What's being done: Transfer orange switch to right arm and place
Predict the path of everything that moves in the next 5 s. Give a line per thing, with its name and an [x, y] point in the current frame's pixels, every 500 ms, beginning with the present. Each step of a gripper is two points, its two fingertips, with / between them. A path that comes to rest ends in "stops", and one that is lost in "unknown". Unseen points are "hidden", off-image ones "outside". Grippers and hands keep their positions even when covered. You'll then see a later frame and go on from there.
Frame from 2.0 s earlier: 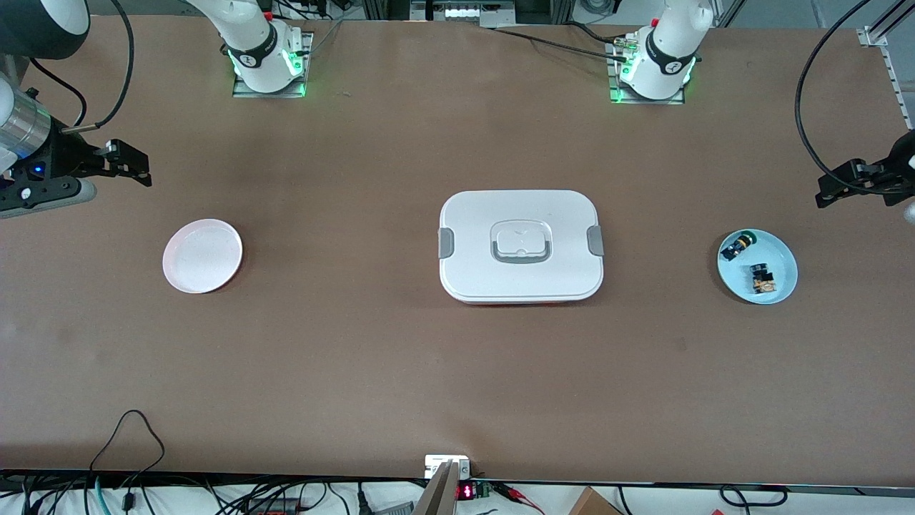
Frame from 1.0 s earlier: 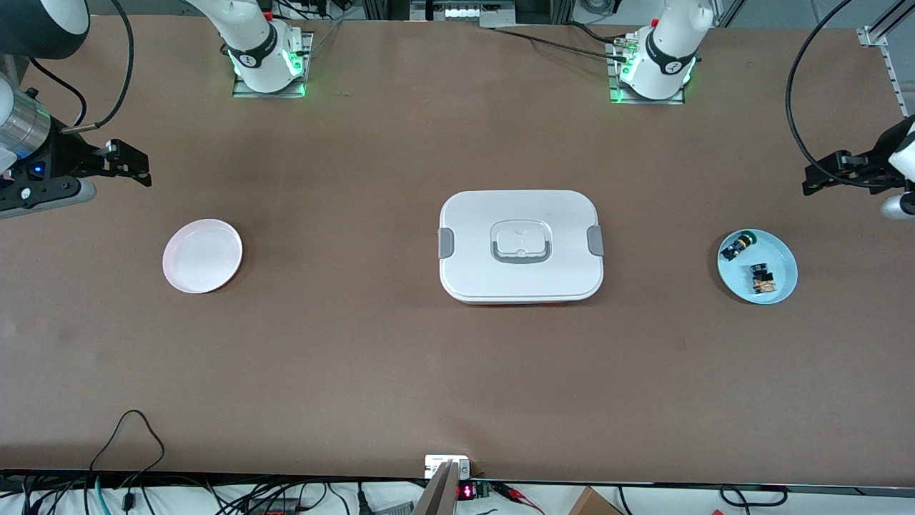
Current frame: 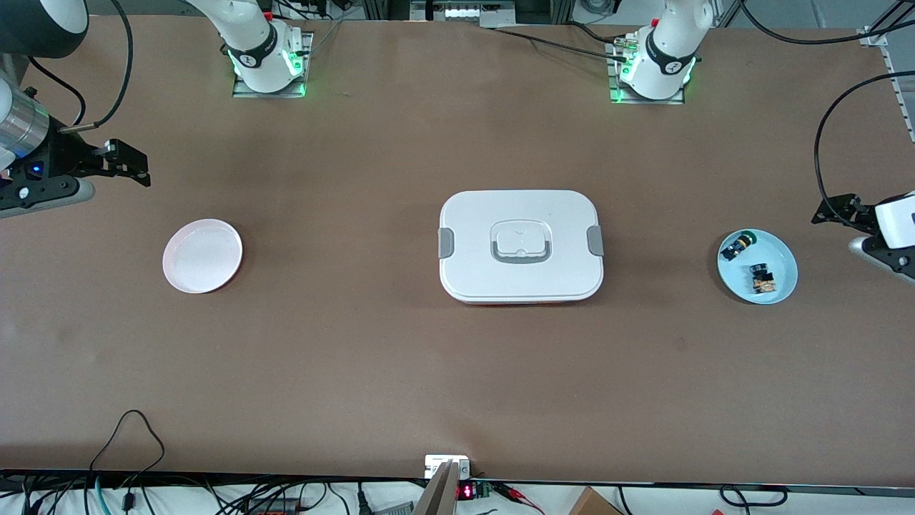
orange and black switch: [763, 278] [763, 278] [763, 278] [763, 278] [763, 278] [763, 276] [763, 276] [763, 276] [763, 276] [758, 272] [734, 263]
robot's left gripper: [816, 219]/[859, 242] [792, 235]/[821, 268] [770, 249]/[789, 284] [767, 254]/[783, 290] [762, 257]/[777, 292] [760, 258]/[775, 293] [763, 257]/[775, 292] [762, 257]/[772, 293] [759, 255]/[767, 291] [755, 259]/[759, 287] [732, 251]/[733, 281]

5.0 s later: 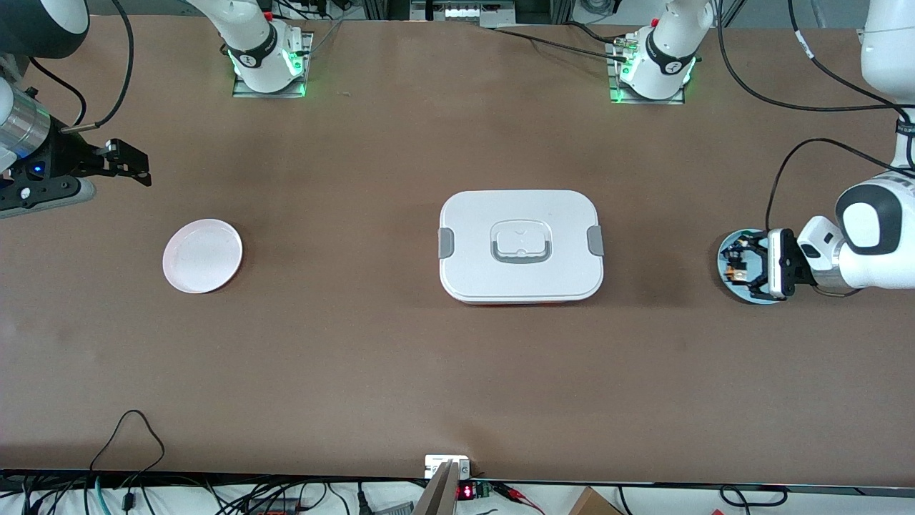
orange and black switch: [735, 263] [649, 241] [566, 222] [515, 222] [509, 222] stops
robot's left gripper: [733, 251]/[733, 281] [650, 222]/[643, 256] [567, 200]/[558, 238] [509, 198]/[505, 239] stops
robot's right gripper: [91, 194]/[147, 183] [92, 194]/[148, 183] [104, 199]/[161, 184] [212, 203]/[250, 180] [321, 208]/[320, 192] [441, 232]/[438, 216] [464, 233]/[463, 218] [496, 229]/[497, 213] [503, 234]/[504, 218] [510, 238]/[512, 225] [521, 240]/[524, 229]

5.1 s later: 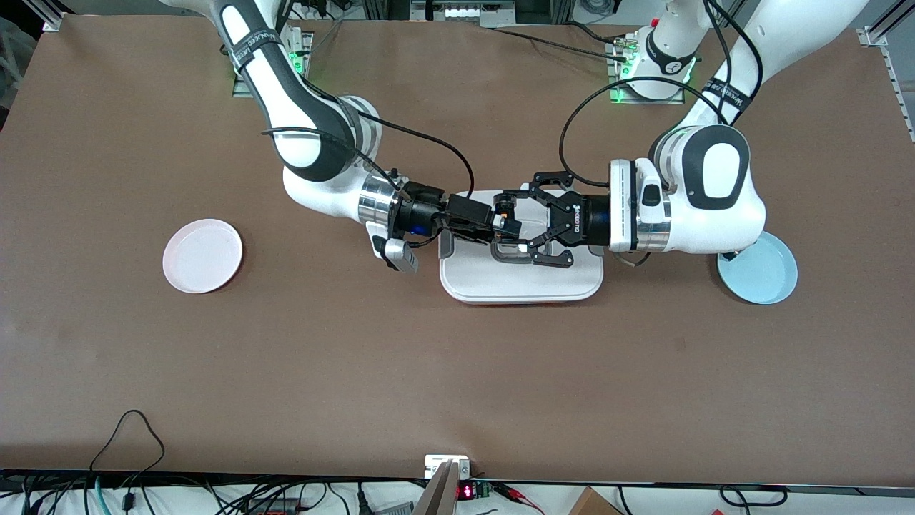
orange and black switch: [506, 219] [503, 215] [503, 214] [502, 213] [501, 212] [494, 214] [478, 219] [427, 232] [347, 240] [265, 235] [202, 235]
robot's left gripper: [503, 198]/[501, 240] [501, 196]/[500, 239] [501, 196]/[499, 238] [501, 195]/[499, 238] [504, 188]/[503, 243] [507, 188]/[506, 244] [530, 191]/[529, 249] [533, 190]/[531, 245] [555, 196]/[560, 241] [624, 200]/[647, 238] [668, 190]/[708, 221]
robot's right gripper: [520, 241]/[523, 230] [517, 244]/[520, 234] [520, 243]/[522, 236] [520, 243]/[522, 236] [520, 244]/[522, 237] [518, 246]/[519, 239] [504, 252]/[505, 244] [451, 266]/[452, 259] [373, 269]/[377, 262] [285, 259]/[298, 250] [197, 253]/[214, 247]

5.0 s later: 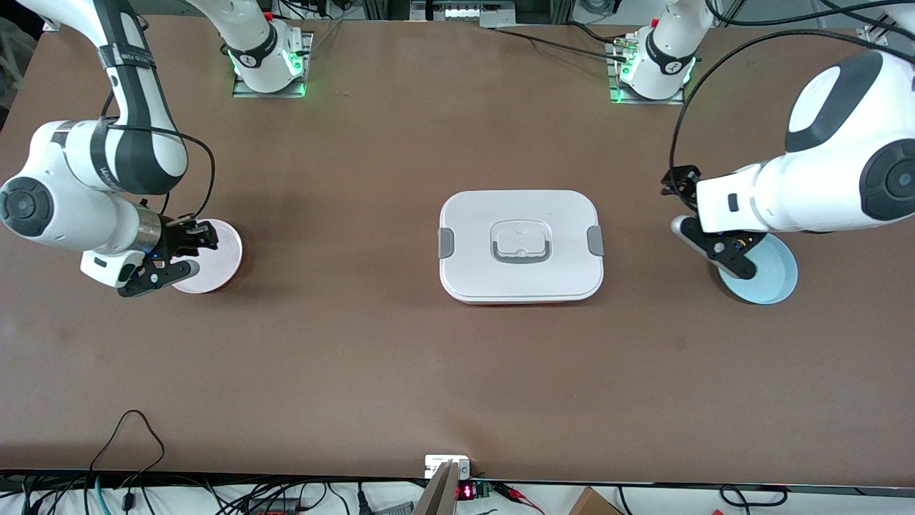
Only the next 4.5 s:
orange and black switch: [202, 235] [203, 241] [208, 253] [203, 259] stops
robot's left gripper: [667, 190]/[708, 221] [717, 199]/[772, 223] [745, 218]/[805, 232] [742, 208]/[799, 211] [745, 206]/[801, 208] [749, 204]/[800, 206] [751, 188]/[803, 190] [744, 185]/[796, 188] [751, 186]/[804, 188] [752, 186]/[806, 188]
robot's right gripper: [197, 253]/[214, 246] [196, 256]/[212, 252] [201, 266]/[217, 263] [193, 274]/[214, 270] [157, 274]/[197, 267] [129, 227]/[176, 221] [76, 181]/[131, 173] [88, 184]/[144, 175] stops

